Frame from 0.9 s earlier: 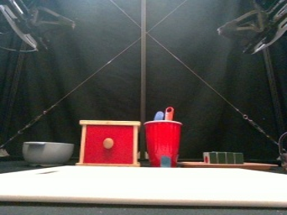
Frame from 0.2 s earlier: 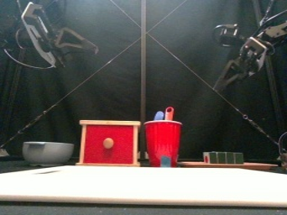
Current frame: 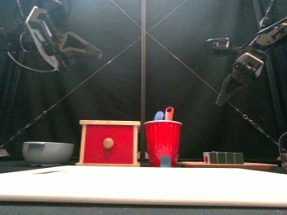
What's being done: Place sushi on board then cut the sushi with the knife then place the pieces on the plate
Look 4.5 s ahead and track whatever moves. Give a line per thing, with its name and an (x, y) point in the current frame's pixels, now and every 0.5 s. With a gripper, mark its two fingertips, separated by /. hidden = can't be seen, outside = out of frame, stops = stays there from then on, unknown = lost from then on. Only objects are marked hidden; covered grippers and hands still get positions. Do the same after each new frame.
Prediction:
green toy sushi roll: (223, 158) (223, 158) (223, 158) (223, 158) (223, 158) (223, 158) (220, 150) (219, 136) (221, 127) (221, 123)
left gripper: (101, 55)/(100, 58) (103, 58)/(101, 61) (104, 61)/(102, 64) (105, 63)/(103, 65) (105, 63)/(103, 66) (105, 63)/(103, 66) (105, 64)/(103, 66) (105, 64)/(103, 67) (104, 65)/(102, 68) (103, 67)/(100, 70)
right gripper: (217, 104)/(220, 105) (219, 118)/(220, 118) (221, 132)/(220, 131) (223, 143)/(221, 141) (225, 150)/(222, 149) (226, 157)/(223, 156) (222, 152)/(221, 151) (216, 136)/(223, 135) (214, 125)/(226, 125) (212, 120)/(226, 122)

